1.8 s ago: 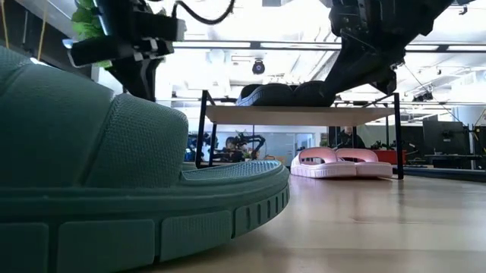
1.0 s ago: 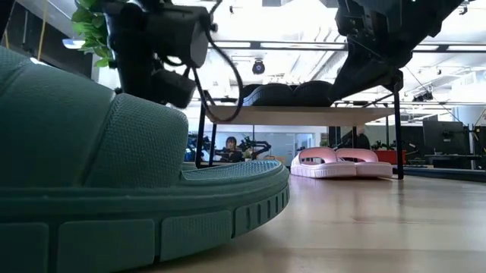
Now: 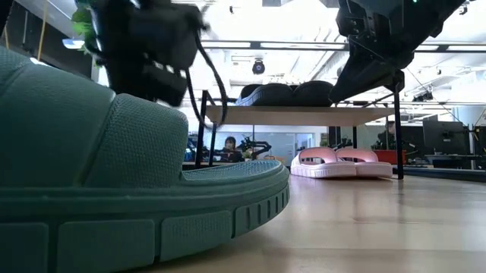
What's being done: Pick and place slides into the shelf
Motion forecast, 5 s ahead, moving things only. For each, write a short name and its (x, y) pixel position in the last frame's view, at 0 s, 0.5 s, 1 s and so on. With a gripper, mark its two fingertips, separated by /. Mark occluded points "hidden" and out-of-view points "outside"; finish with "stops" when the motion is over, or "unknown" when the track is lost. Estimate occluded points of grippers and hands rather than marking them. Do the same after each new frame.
green slide sandal: hidden (166, 32) (186, 29) (212, 25) (221, 25) (222, 29) (222, 33) (213, 36) (201, 39) (199, 59) (255, 113)
robot's left gripper: (139, 139)/(139, 139) (153, 43)/(153, 43) (204, 17)/(204, 17) (222, 10)/(222, 10) (225, 13)/(225, 13) (226, 19)/(226, 19) (227, 26)/(227, 26) (228, 30)/(229, 32) (220, 2)/(221, 11) outside outside
robot's right gripper: (332, 101)/(332, 101) (338, 90)/(338, 90) outside (319, 18)/(320, 20) (265, 0)/(270, 38) (241, 13)/(248, 50) (231, 24)/(237, 54) (237, 39)/(238, 45) (235, 40)/(236, 46) (250, 37)/(253, 45) (319, 96)/(321, 102)

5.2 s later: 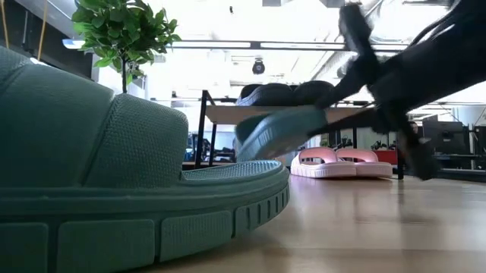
green slide sandal: (278, 135) (277, 142) (276, 149) (275, 155) (276, 156) (276, 160) stops
robot's right gripper: (305, 123)/(307, 129) (281, 144)/(282, 148) (279, 147)/(280, 150) (285, 152)/(286, 155) (284, 148)/(288, 161) (284, 144)/(292, 164) (271, 110)/(277, 126) (245, 101)/(246, 102) (291, 90)/(291, 90) (279, 161)/(279, 161) (273, 170)/(273, 170)

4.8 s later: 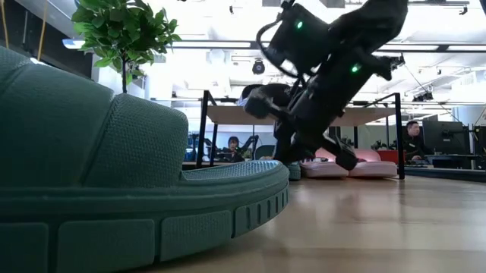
green slide sandal: (121, 171) (121, 171) (121, 171) (121, 171) (121, 171) (121, 171) (125, 171) (143, 153) (182, 110) (222, 66) (250, 28)
robot's left gripper: outside outside outside (143, 0)/outside (107, 12)/(64, 5) outside (86, 77)/outside (149, 107)/(105, 129) (194, 109)/(193, 110) (236, 46)/(236, 46) outside
robot's right gripper: (271, 168)/(271, 168) (276, 169)/(276, 169) (275, 171)/(275, 171) (277, 89)/(277, 89) (336, 47)/(336, 47) (339, 51)/(339, 51) (346, 57)/(346, 57) (348, 58)/(348, 58) (349, 60)/(349, 60) (360, 44)/(360, 44) outside

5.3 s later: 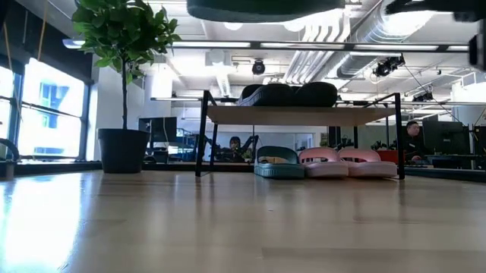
green slide sandal: (264, 5) (270, 3) (270, 2) (270, 2) (270, 4) (270, 4) (272, 5) (274, 5) (277, 6) (302, 16) (317, 124)
robot's right gripper: (388, 8)/(388, 8) outside/(301, 7) outside/(246, 23) outside/(230, 12) outside/(228, 7) outside/(228, 11) outside/(227, 4) outside/(233, 5) (241, 10)/(241, 13) (252, 20)/(252, 21) outside/(247, 0)

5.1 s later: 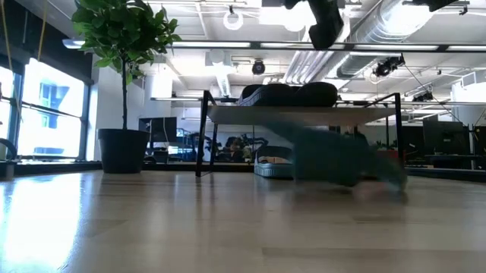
green slide sandal: (319, 150) (289, 154) (266, 157) (266, 157) (266, 157) (265, 149) (258, 112) (251, 68) (248, 42) (247, 43) (242, 28)
robot's left gripper: outside outside (167, 47)/(154, 46) (174, 77)/(165, 81) (182, 72)/(175, 77) (181, 75)/(174, 80) (169, 100)/(161, 106) (158, 60)/(155, 63) (137, 72)/(123, 80) (120, 55)/(84, 49) (126, 18)/outside
robot's right gripper: outside (286, 1)/(286, 1) (385, 49)/(402, 71) (384, 108)/(402, 137) (356, 131)/(370, 157) (333, 133)/(343, 150) (318, 92)/(319, 93) (315, 37)/(315, 38) (315, 18)/(315, 18) (336, 6)/(335, 7) outside

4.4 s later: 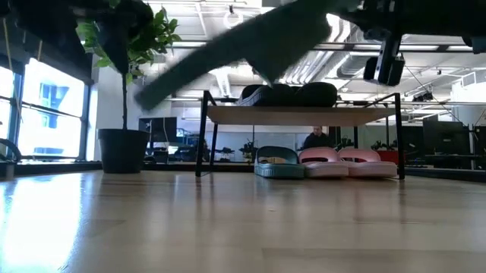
green slide sandal: (248, 46) (243, 31) (238, 17) (231, 11) (223, 10) (219, 11) (234, 23) (251, 33) (232, 18) (243, 25) (247, 34)
robot's left gripper: (124, 72)/(91, 71) (122, 23)/outside (143, 22)/outside (172, 46)/(143, 21) (157, 31)/(121, 3) (171, 28)/(137, 1) (184, 55)/(178, 51) (191, 71)/(187, 70) (188, 48)/(186, 51) (182, 46)/(180, 51) (183, 56)/(181, 61)
robot's right gripper: (329, 2)/(329, 3) outside outside outside outside outside outside outside outside outside outside/(342, 14)

